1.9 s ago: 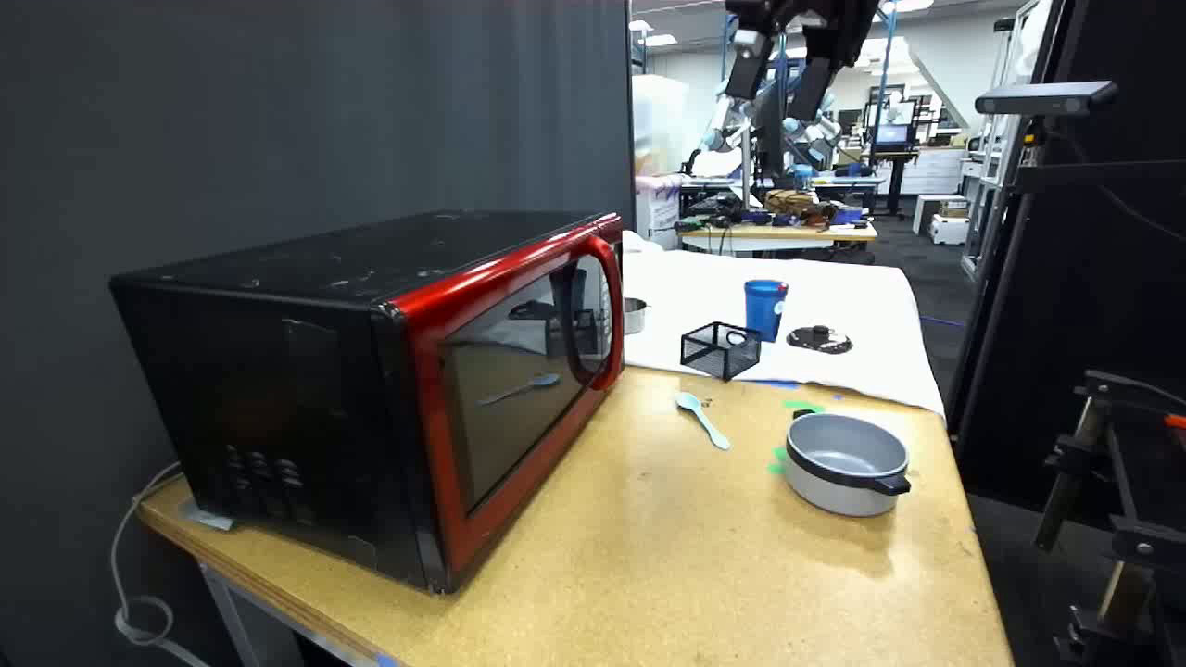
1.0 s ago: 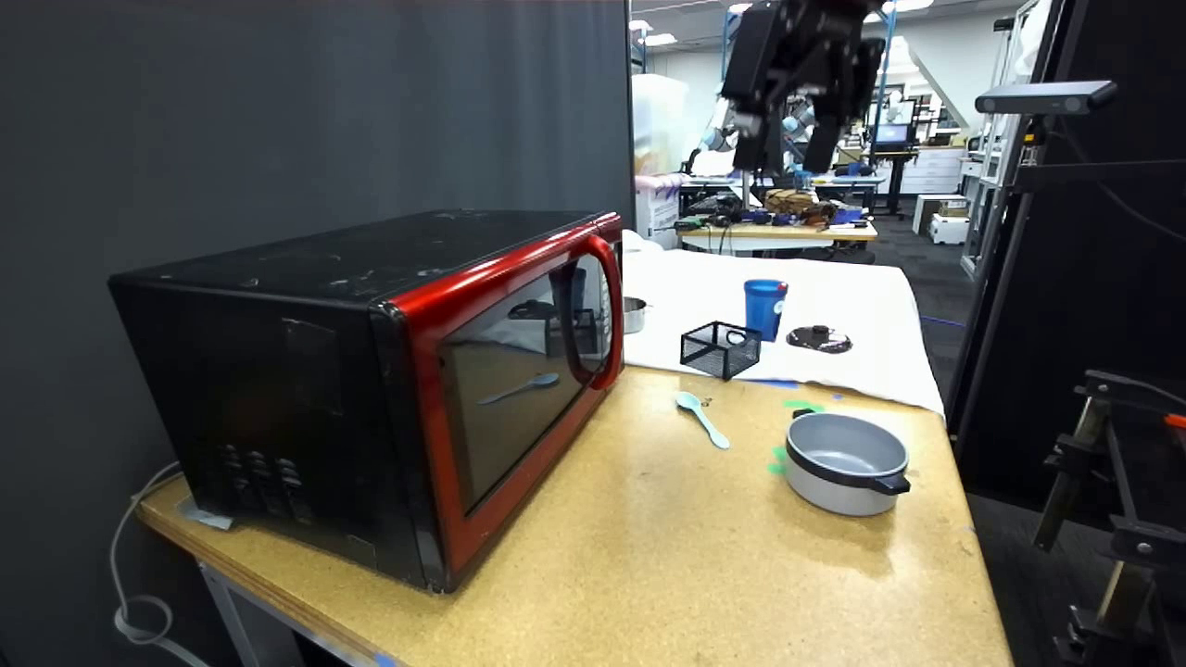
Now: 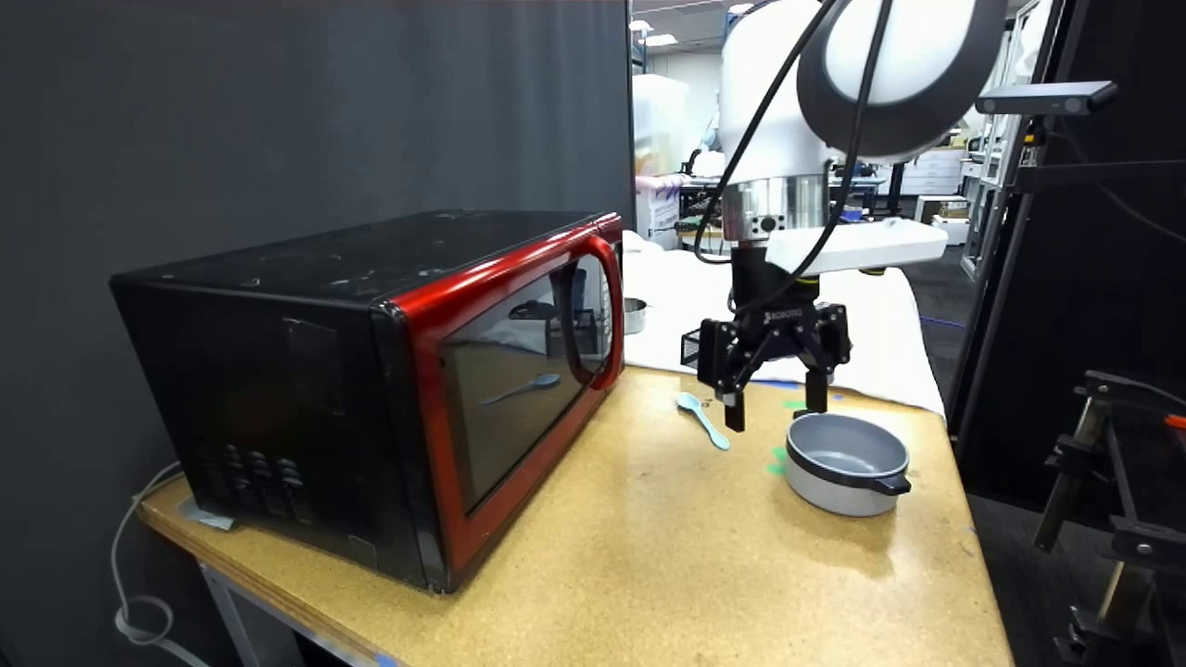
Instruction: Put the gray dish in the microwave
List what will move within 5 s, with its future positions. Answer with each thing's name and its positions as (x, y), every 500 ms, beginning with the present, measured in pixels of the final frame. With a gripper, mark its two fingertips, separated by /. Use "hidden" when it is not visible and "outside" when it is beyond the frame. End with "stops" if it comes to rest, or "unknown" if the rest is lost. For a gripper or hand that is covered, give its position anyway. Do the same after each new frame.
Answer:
gray dish with black handles: (847, 463) (847, 463) (847, 463) (847, 463) (848, 460) (863, 431) (884, 396) (874, 407) stops
gripper: (812, 407)/(739, 425) (824, 431)/(759, 443) (837, 436)/(780, 456) (833, 470)/(788, 493) (812, 472)/(795, 480) (823, 438)/(819, 439) (844, 399)/(840, 399) (838, 394)/(829, 395) (828, 383)/(784, 381) (829, 332)/(757, 326) (844, 309)/(764, 293)

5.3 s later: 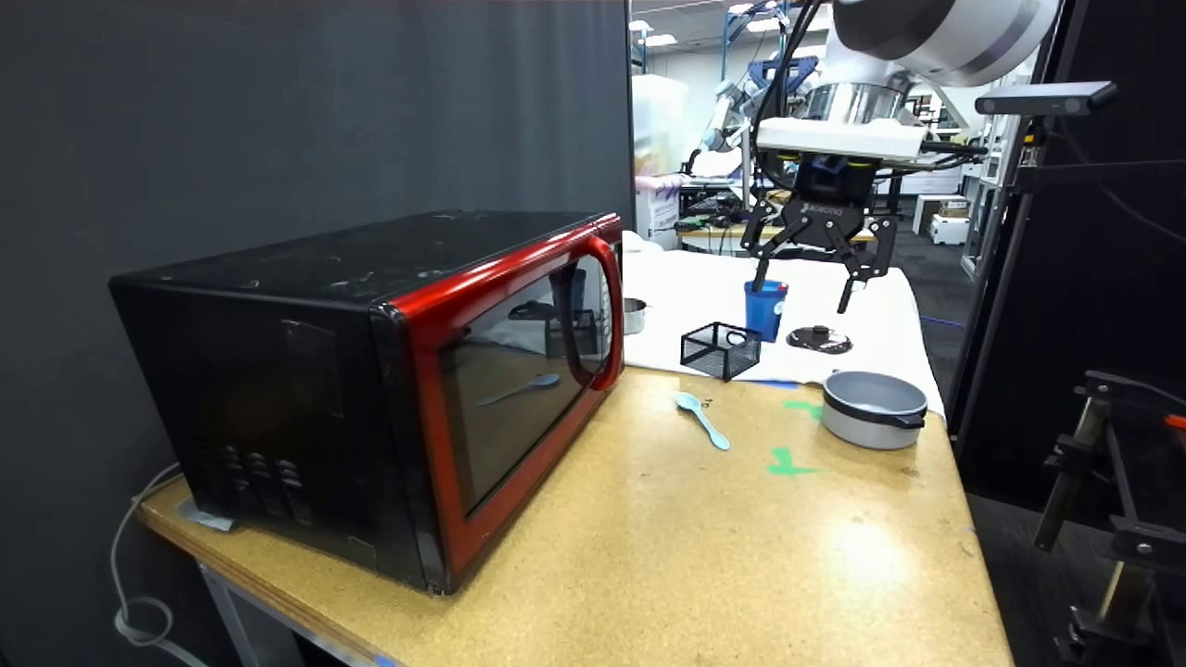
red microwave door: (521, 385) (521, 385) (521, 385) (521, 385) (521, 385) (521, 385) (521, 385) (521, 385) (528, 386) (568, 393) (608, 396)
gripper: (838, 311)/(761, 292) (778, 309)/(708, 280) (737, 322)/(685, 294) (678, 322)/(661, 298) (632, 285)/(646, 270) (602, 294)/(625, 280) (615, 319)/(628, 308) (615, 319)/(621, 313) (617, 319)/(624, 313) (685, 327)/(692, 320) (740, 342)/(752, 327)

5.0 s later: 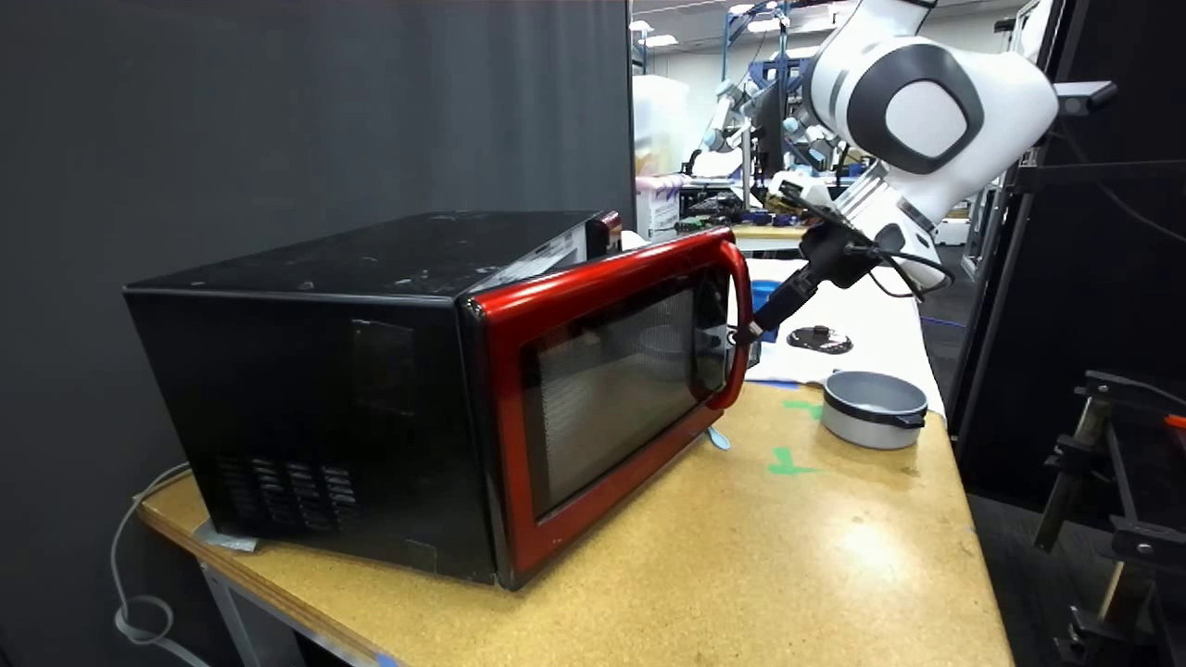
red microwave door: (608, 396) (610, 396) (610, 396) (610, 396) (610, 396) (615, 397) (623, 398) (631, 400) (641, 402) (653, 406) (686, 417)
gripper: (740, 342)/(752, 327) (764, 365)/(762, 341) (822, 367)/(809, 338) (802, 286)/(806, 262) (749, 234)/(763, 214) (671, 224)/(684, 203) (683, 255)/(693, 223) (702, 259)/(713, 228) (709, 267)/(718, 240) (718, 276)/(723, 251) (747, 293)/(737, 269)

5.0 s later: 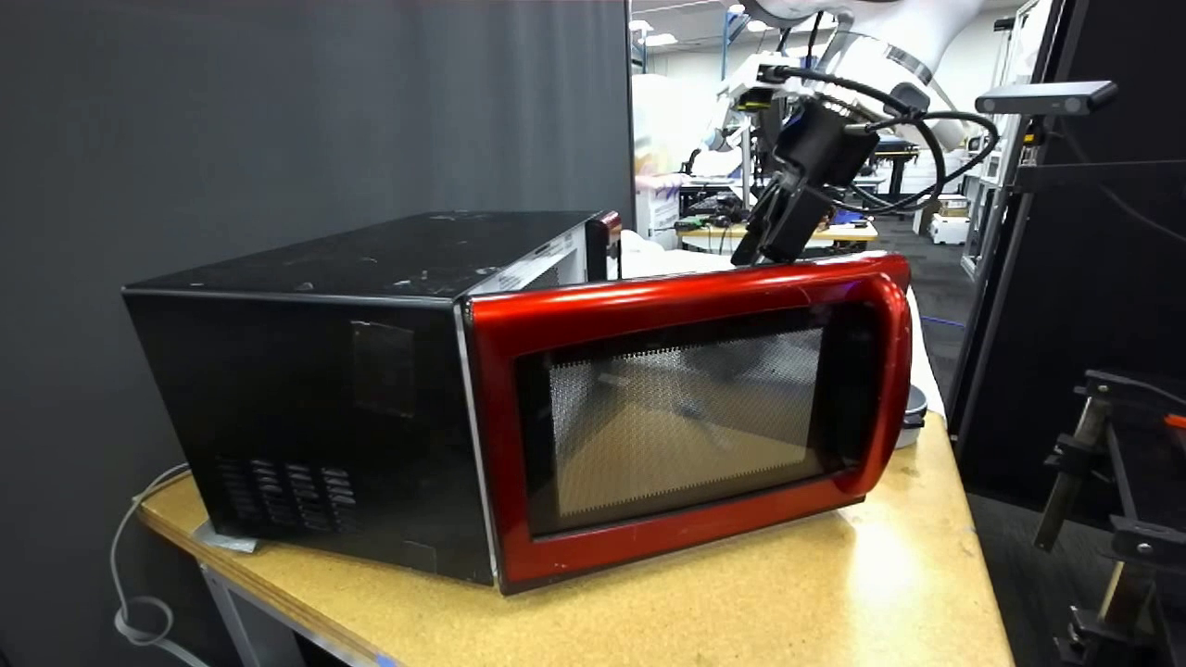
red microwave door: (686, 417) (713, 431) (753, 456) (767, 465) (763, 462) (759, 459) (764, 463) (773, 471) stops
gripper: (747, 293)/(737, 269) (761, 309)/(734, 289) (852, 384)/(792, 359) (761, 286)/(737, 264) (785, 304)/(762, 276) (823, 361)/(791, 328) (760, 276)/(756, 248) (843, 349)/(832, 312) (856, 377)/(838, 339) (855, 377)/(837, 339) (875, 386)/(855, 348)

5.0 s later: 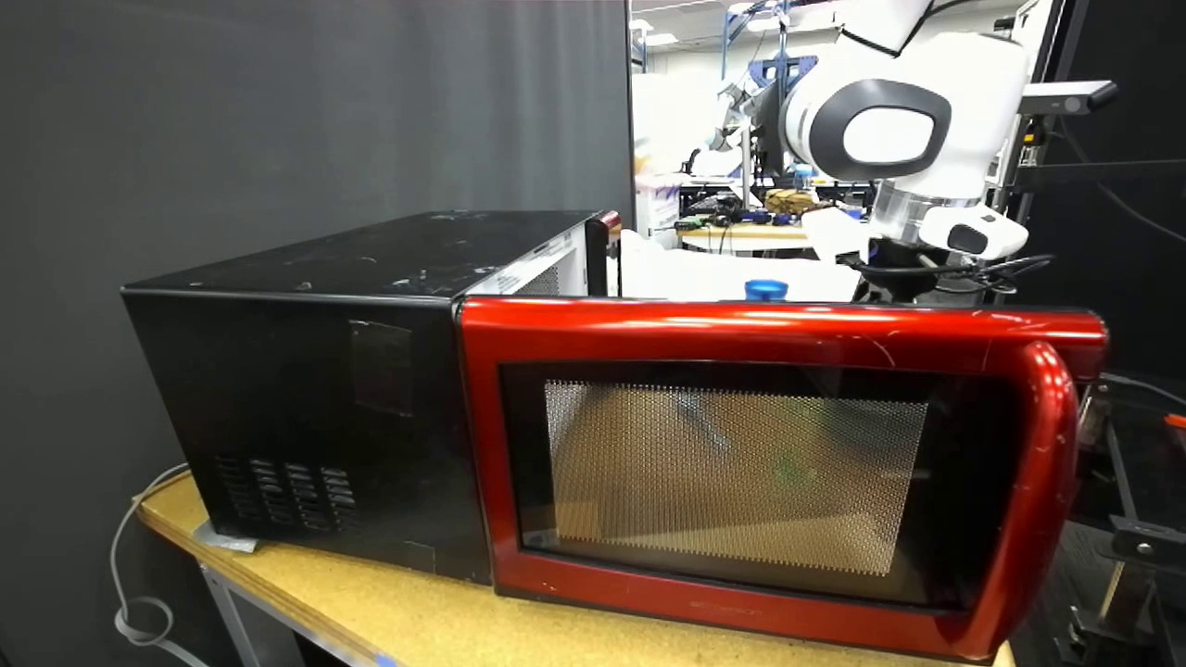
gray dish with black handles: (873, 409) (873, 409) (873, 409) (873, 409) (873, 409) (870, 408) (856, 404) (821, 396) (785, 389) (760, 384) (755, 387)
gripper: (875, 386)/(855, 348) (908, 402)/(888, 370) (891, 428)/(869, 395) (872, 433)/(856, 398) (895, 446)/(887, 413) (892, 447)/(889, 433) (865, 425)/(865, 422) (842, 411)/(840, 409) (812, 397)/(809, 395) (799, 413)/(794, 411) (798, 412)/(794, 410)

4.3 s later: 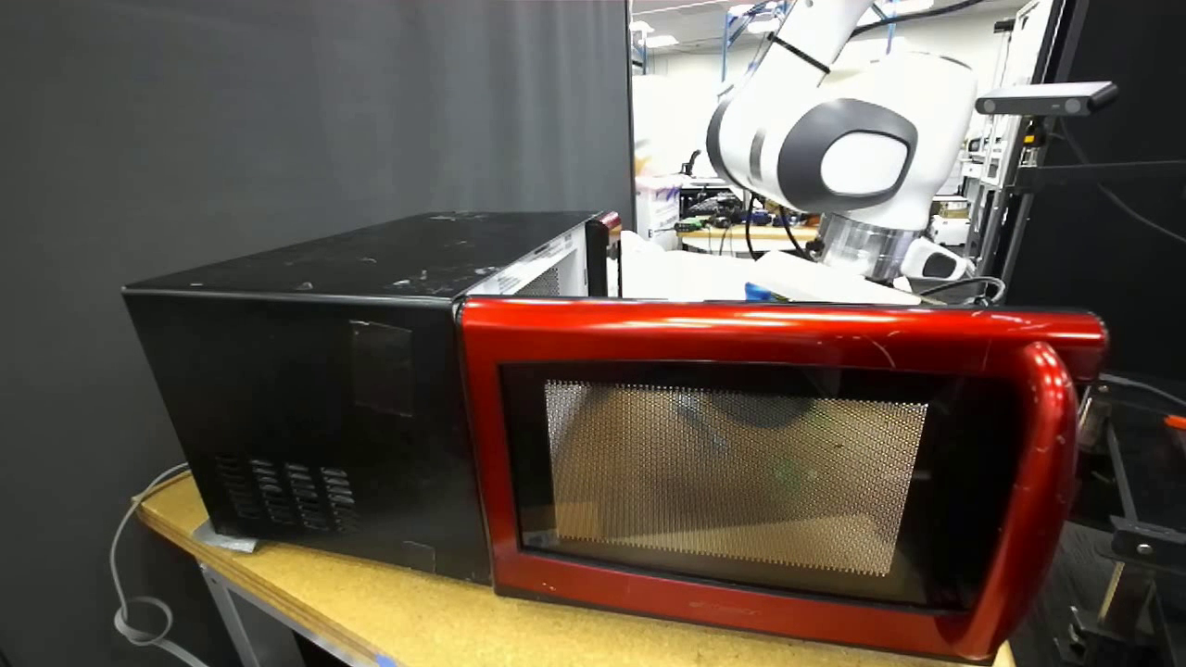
gray dish with black handles: (762, 384) (756, 386) (751, 389) (726, 382) (654, 376) (571, 383) (519, 387) hidden hidden hidden hidden
gripper: (802, 409)/(798, 407) (798, 412)/(794, 410) (798, 413)/(794, 410) (775, 404)/(770, 402) (702, 401)/(697, 399) (614, 403)/(610, 401) (568, 405)/(564, 402) (580, 423)/(576, 420) (579, 423)/(575, 421) (584, 426)/(574, 419) (568, 401)/(525, 370)

